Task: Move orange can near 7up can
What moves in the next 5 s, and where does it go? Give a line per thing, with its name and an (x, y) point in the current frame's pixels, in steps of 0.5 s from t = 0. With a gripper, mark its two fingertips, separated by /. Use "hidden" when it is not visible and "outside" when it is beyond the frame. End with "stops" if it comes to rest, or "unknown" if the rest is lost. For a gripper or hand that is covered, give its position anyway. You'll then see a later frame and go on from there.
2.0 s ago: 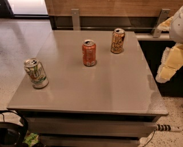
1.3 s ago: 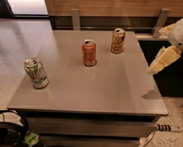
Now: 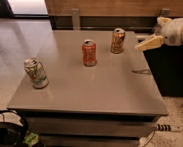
orange LaCroix can: (118, 41) (118, 41) (118, 41) (118, 41) (118, 41) (118, 40) (117, 39) (116, 38) (117, 35) (118, 34) (119, 36)
robot gripper: (136, 48)/(158, 20) (128, 44)/(149, 19) (123, 43)/(143, 20) (119, 46)/(137, 26) (115, 45)/(128, 30) (112, 42)/(119, 33) (111, 41)/(115, 34) (110, 40)/(114, 33) (111, 37)/(114, 29) (111, 37)/(115, 27) (111, 40)/(115, 30)

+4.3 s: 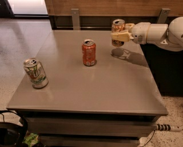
orange LaCroix can: (118, 33) (119, 36) (113, 44) (105, 56) (98, 64) (87, 68) (82, 70) (82, 70) (82, 70) (81, 70) (75, 72)
robot gripper: (112, 35)/(115, 27) (111, 39)/(115, 29) (105, 49)/(110, 37) (97, 62)/(102, 48) (91, 70)/(95, 55) (80, 73)/(84, 59) (75, 75)/(79, 61) (75, 75)/(79, 61) (75, 74)/(79, 61) (74, 75)/(78, 61) (67, 77)/(71, 62)

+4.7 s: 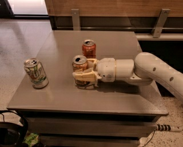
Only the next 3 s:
orange LaCroix can: (81, 71) (72, 72) (64, 73) (63, 75) (63, 76) (64, 77) (65, 77)
robot gripper: (73, 75)/(77, 62) (64, 78)/(68, 63) (55, 80)/(60, 64) (54, 81)/(59, 66) (55, 82)/(60, 67) (56, 82)/(61, 68) (57, 83)/(62, 68)

